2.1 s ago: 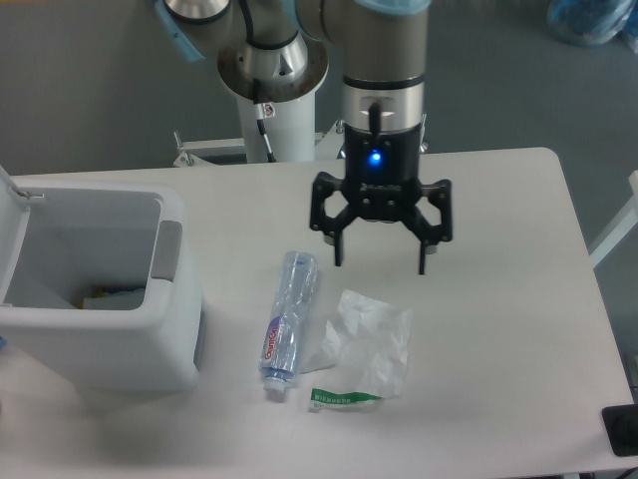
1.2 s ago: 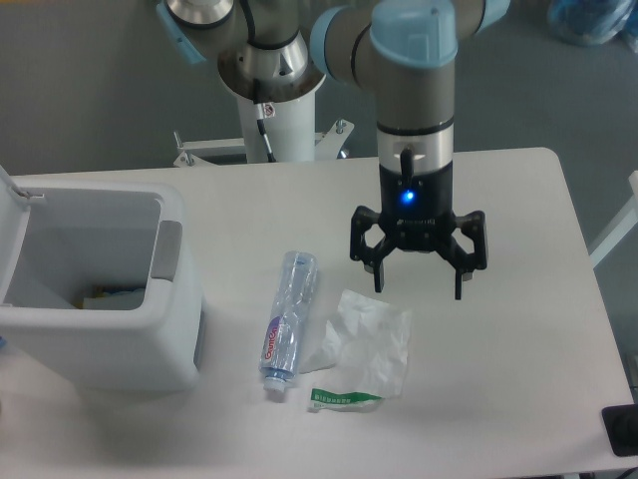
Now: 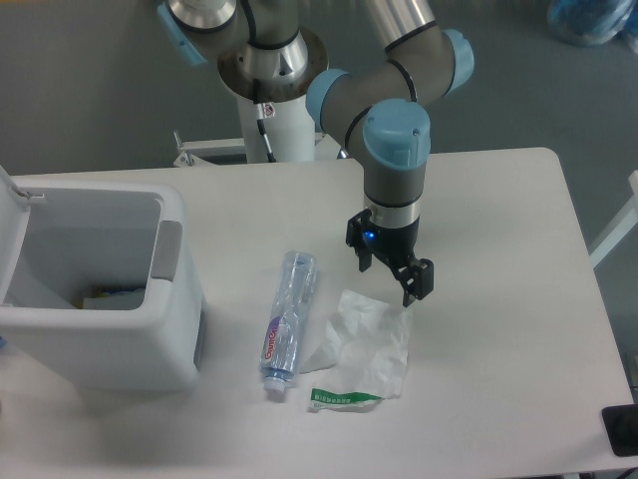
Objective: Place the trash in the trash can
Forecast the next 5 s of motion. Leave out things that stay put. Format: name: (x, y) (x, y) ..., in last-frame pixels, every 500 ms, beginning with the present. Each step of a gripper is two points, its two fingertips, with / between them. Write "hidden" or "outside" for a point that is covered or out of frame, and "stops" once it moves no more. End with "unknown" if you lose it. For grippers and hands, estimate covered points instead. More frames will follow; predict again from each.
white plastic wrapper with green stripe: (363, 350) (363, 350) (363, 350) (363, 350) (363, 353) (373, 360) (397, 355) (375, 318) (259, 259) (138, 218) (85, 226)
gripper: (409, 300)/(368, 268) (396, 299)/(360, 265) (385, 299)/(347, 267) (374, 313)/(335, 282) (358, 308)/(347, 299) (362, 309)/(362, 309) (401, 301)/(401, 301) (378, 234)/(378, 234) (260, 171)/(260, 171) (137, 123)/(137, 123) (84, 137)/(84, 137)

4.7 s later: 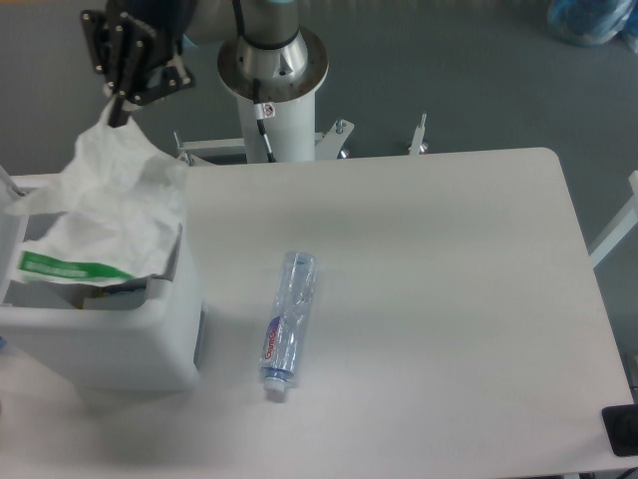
white plastic wrapper with green stripe: (107, 208) (75, 236) (77, 273) (74, 276) (76, 269) (88, 271) (112, 283) (118, 286) stops
gripper: (106, 121)/(106, 121) (75, 153)/(75, 153) (50, 206)/(50, 206) (69, 224)/(69, 224) (74, 227)/(74, 227) (84, 229)/(84, 229) (95, 240)/(45, 200) (131, 244)/(54, 208) (307, 310)/(234, 300) (344, 365)/(280, 358) (328, 384)/(271, 371)

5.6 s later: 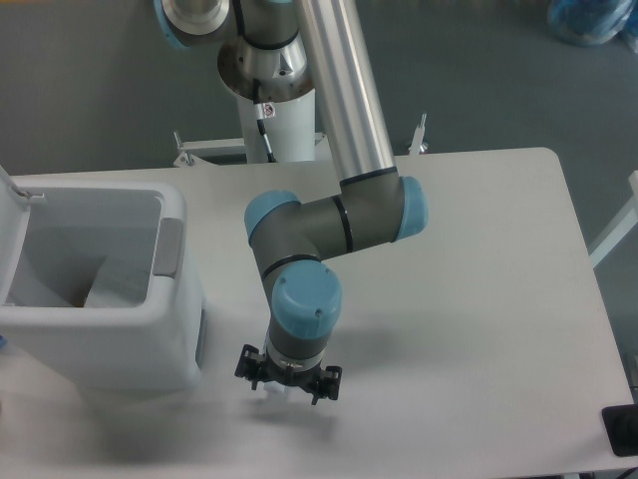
clear plastic bottle: (288, 322) (288, 322) (288, 322) (288, 322) (289, 322) (296, 322) (351, 313) (366, 293) (229, 251) (128, 238) (66, 247)
gripper: (314, 399)/(259, 386) (305, 400)/(253, 387) (300, 398)/(257, 387) (296, 395)/(258, 386) (287, 393)/(264, 388) (283, 396)/(266, 392) (362, 387)/(343, 385) (412, 347)/(385, 348) (244, 293)/(214, 291) (94, 274)/(64, 268) (31, 293)/(3, 286)

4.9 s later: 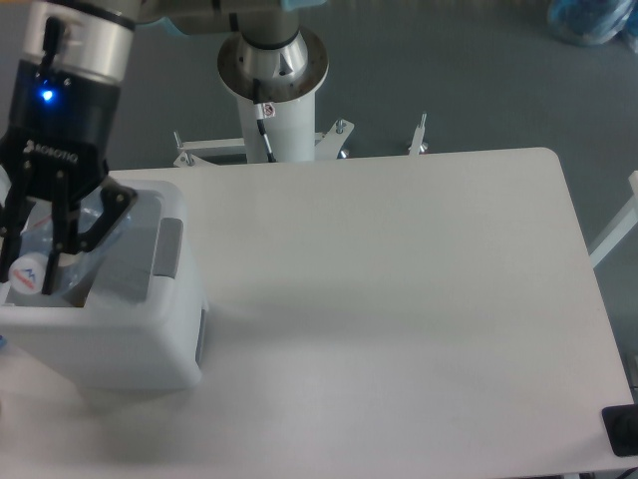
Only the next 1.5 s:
clear plastic bottle: (66, 246) (66, 255) (71, 262) (76, 266)
gripper: (38, 291)/(9, 284) (29, 314)/outside (89, 311)/outside (299, 319)/(209, 308)

